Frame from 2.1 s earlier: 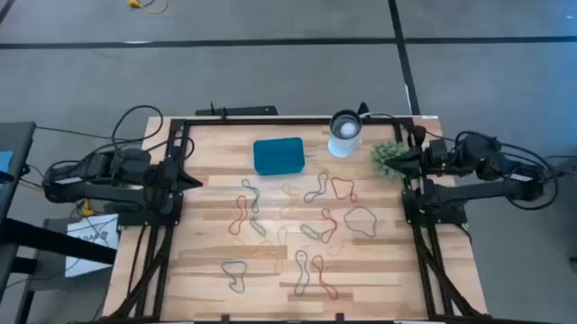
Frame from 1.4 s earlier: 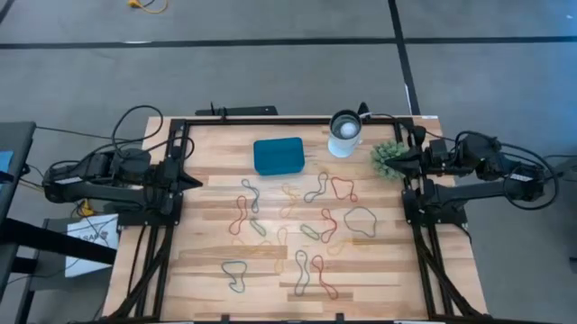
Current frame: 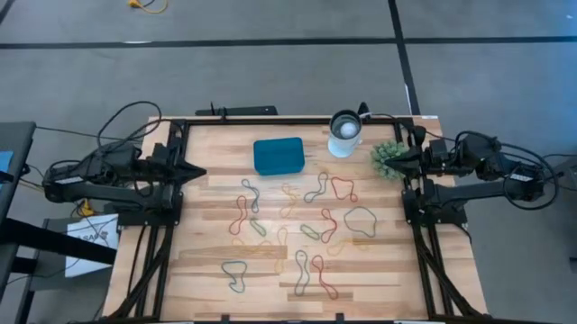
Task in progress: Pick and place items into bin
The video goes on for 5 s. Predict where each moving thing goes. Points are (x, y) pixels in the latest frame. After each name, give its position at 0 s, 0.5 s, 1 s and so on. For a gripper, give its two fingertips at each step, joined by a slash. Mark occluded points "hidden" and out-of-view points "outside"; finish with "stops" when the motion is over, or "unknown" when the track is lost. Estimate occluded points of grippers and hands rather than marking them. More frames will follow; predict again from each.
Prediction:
robot's left gripper: (207, 171)/(207, 171) (203, 162)/(203, 162) (205, 165)/(205, 165) (205, 165)/(205, 165) (206, 165)/(206, 165) (200, 141)/(200, 141) (203, 139)/(203, 139) (240, 165)/(240, 168) (248, 165)/(249, 171) stops
robot's right gripper: (384, 162)/(384, 162) (384, 162)/(384, 162) (384, 162)/(384, 162) (384, 162)/(384, 162) (384, 162)/(384, 162) (384, 162)/(384, 162) (384, 162)/(384, 162) (384, 162)/(384, 161) (387, 154)/(387, 154) (372, 149)/(372, 148) (346, 181)/(346, 175)

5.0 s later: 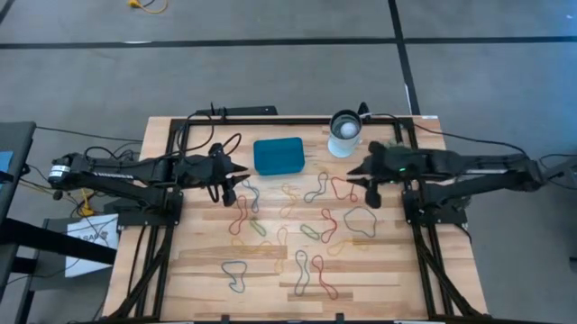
wide red rubber band: (343, 189) (343, 189) hidden hidden hidden hidden hidden hidden hidden (298, 155) (289, 154)
robot's right gripper: (346, 181)/(346, 175) (342, 199)/(342, 193) (342, 202)/(343, 197) (340, 200)/(340, 195) (340, 198)/(341, 196) (340, 199)/(340, 198) (332, 197)/(332, 197) (313, 192)/(313, 192) (292, 163)/(292, 163) (291, 144)/(291, 144) (284, 146)/(284, 146)

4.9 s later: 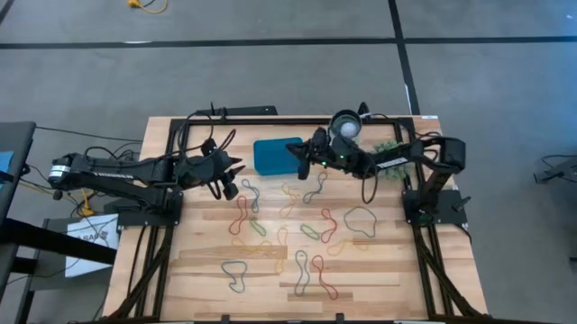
wide red rubber band: (291, 154) (280, 156) (277, 158) stops
narrow red rubber band: (239, 215) (239, 215) (239, 215) (239, 215) (239, 215) (239, 215) (239, 215) (239, 215) (240, 211) (243, 191) (246, 171)
robot's left gripper: (242, 160)/(245, 165) (242, 160)/(245, 165) (242, 160)/(245, 165) (242, 160)/(245, 165) (236, 172)/(238, 177) (229, 177)/(232, 181) (234, 190)/(237, 194) (238, 194)/(241, 198) (239, 197)/(239, 197) (251, 193)/(251, 193) (259, 154)/(259, 154)
robot's right gripper: (286, 145)/(286, 145) (275, 149)/(275, 149) (274, 155)/(275, 154) (273, 158)/(275, 154) (281, 164)/(282, 160) (286, 190)/(287, 185) (286, 198)/(287, 193) (286, 198)/(287, 193) (287, 198)/(287, 193) (287, 198)/(287, 193) (286, 207)/(287, 202)

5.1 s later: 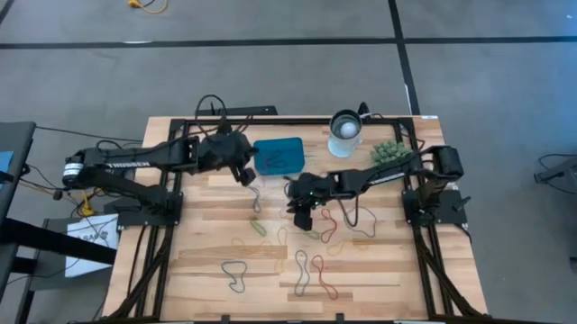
narrow red rubber band: (247, 167) (259, 158) (267, 157) stops
narrow red rubber band: (329, 226) (329, 226) (329, 226) (329, 226) (329, 226) (329, 226) (329, 226) (329, 226) (329, 226) (329, 226) (315, 206)
robot's left gripper: (257, 149)/(257, 149) (260, 141)/(260, 141) (261, 147)/(261, 147) (258, 144)/(260, 148) (252, 132)/(255, 137) (235, 124)/(239, 129) (220, 137)/(224, 142) (231, 156)/(235, 161) (232, 153)/(236, 158) (232, 153)/(236, 158) (230, 149)/(234, 154)
robot's right gripper: (287, 212)/(287, 207) (289, 222)/(290, 217) (287, 220)/(288, 216) (287, 220)/(288, 216) (294, 225)/(294, 221) (318, 222)/(318, 217) (336, 193)/(338, 188) (332, 218)/(334, 214) (330, 225)/(332, 221) (330, 222)/(332, 220) (320, 213)/(320, 213)

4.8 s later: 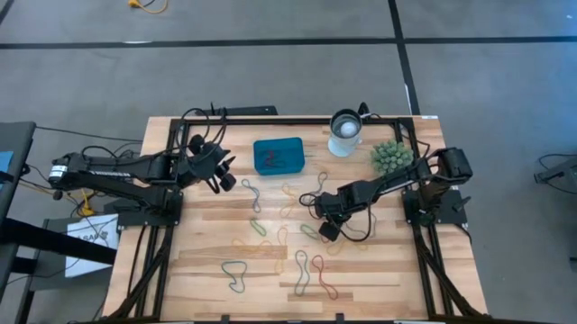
narrow red rubber band: (328, 225) (295, 176) (269, 146) (269, 151) (269, 154) stops
robot's left gripper: (231, 151)/(235, 156) (229, 149)/(233, 154) (225, 144)/(230, 149) (220, 144)/(225, 149) (208, 150)/(212, 155) (211, 157)/(215, 162) stops
robot's right gripper: (330, 220)/(330, 219) (293, 168)/(293, 168) (270, 141)/(270, 141) (266, 142)/(267, 142) (262, 145)/(265, 142) (281, 188)/(281, 183) (313, 245)/(313, 240) (324, 249)/(325, 244) (322, 256)/(322, 251) (317, 260)/(318, 256) (320, 259)/(321, 256)

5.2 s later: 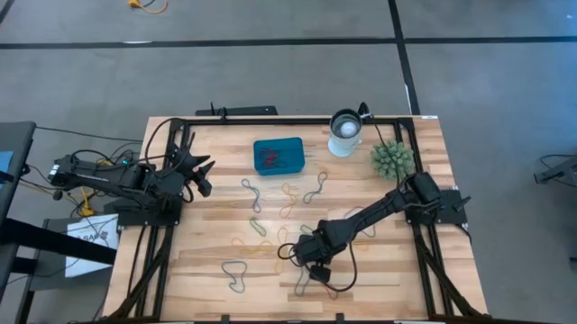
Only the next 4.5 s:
narrow red rubber band: (324, 277) (309, 241) (287, 166) (275, 157) stops
robot's left gripper: (211, 156)/(215, 161) (211, 156)/(215, 161) (211, 156)/(215, 160) (210, 156)/(214, 160) (210, 156)/(214, 161) (210, 156)/(214, 161) (211, 157)/(215, 162) (225, 169)/(228, 175) (239, 176)/(242, 181) (246, 174)/(249, 179)
robot's right gripper: (319, 256)/(319, 255) (299, 228)/(299, 228) (273, 153)/(273, 153) (264, 135)/(264, 135) (266, 139)/(266, 138) (265, 145)/(267, 141) (276, 158)/(278, 152) (309, 187)/(310, 181) (343, 211)/(344, 205) (351, 240)/(351, 234)

